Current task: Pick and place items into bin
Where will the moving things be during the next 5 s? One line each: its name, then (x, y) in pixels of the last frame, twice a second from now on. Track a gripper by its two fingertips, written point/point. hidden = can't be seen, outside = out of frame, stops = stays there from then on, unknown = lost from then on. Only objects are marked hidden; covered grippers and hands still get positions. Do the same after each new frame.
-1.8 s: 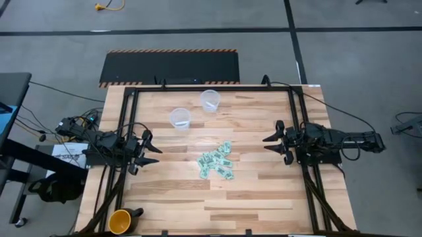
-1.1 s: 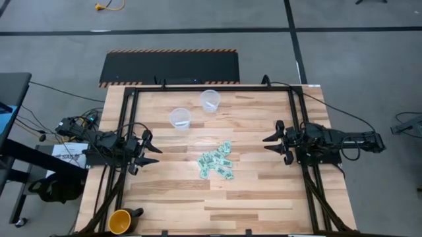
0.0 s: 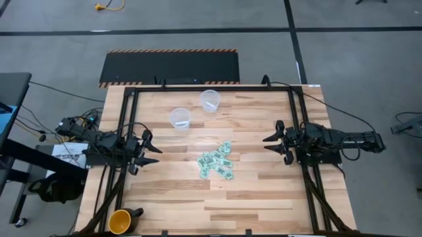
robot's left gripper: (162, 153)/(159, 161) (162, 145)/(161, 153) (160, 142)/(159, 150) (160, 143)/(158, 152) stops
robot's right gripper: (264, 147)/(263, 141) (268, 142)/(266, 136) (262, 132)/(262, 127) (245, 140)/(245, 134) (233, 146)/(233, 136) (228, 150)/(229, 140) (227, 151)/(227, 142) stops

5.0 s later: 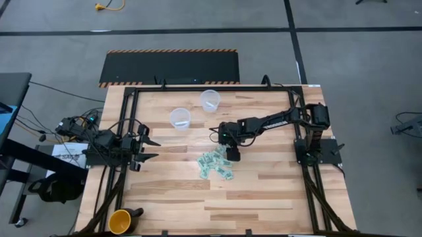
small green packet: (221, 150) (223, 148) (224, 147) (224, 148) (224, 149) (224, 149) (224, 144) (219, 124) (213, 105) (211, 101) (210, 105)
robot's right gripper: (227, 151)/(227, 143) (228, 150)/(228, 144) (229, 147)/(228, 143) (229, 149)/(229, 145) (229, 154)/(229, 147) (229, 151)/(230, 148) (232, 149)/(232, 148) (219, 126)/(219, 126) (212, 102)/(212, 102) (211, 99)/(212, 99) (212, 103)/(213, 98)

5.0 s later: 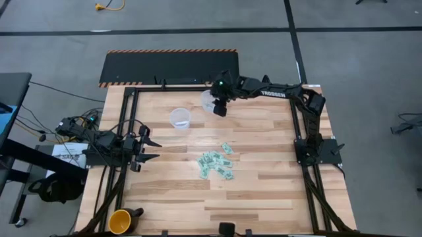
small green packet: (228, 148) (228, 148) hidden hidden hidden hidden (228, 148) hidden hidden (212, 97) (212, 100)
robot's right gripper: (212, 103)/(213, 98) (224, 130)/(224, 122) (227, 150)/(224, 142) (229, 150)/(227, 142) (229, 151)/(226, 143) (228, 149)/(227, 146) (228, 147)/(228, 147) (223, 133)/(223, 133) (213, 103)/(213, 103) (210, 92)/(210, 92) (211, 100)/(211, 99)

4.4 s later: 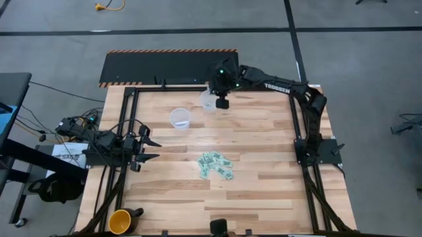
robot's right gripper: (211, 93)/(211, 93) (210, 100)/(210, 100) (210, 101)/(211, 98) (222, 109)/(222, 104) (232, 136)/(231, 130) (227, 152)/(226, 145) (225, 159)/(226, 152) (224, 160)/(225, 153) (226, 166)/(228, 160) stops

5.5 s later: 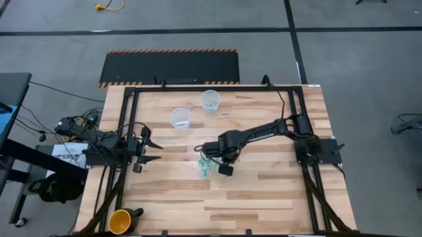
robot's right gripper: (229, 158)/(229, 158) (217, 123)/(217, 123) (211, 98)/(211, 98) (208, 97)/(209, 95) (210, 101)/(212, 98) (224, 131)/(225, 128) (222, 167)/(223, 163) (225, 181)/(227, 172) (228, 179)/(230, 171) (231, 178)/(233, 171) (233, 175)/(234, 173)

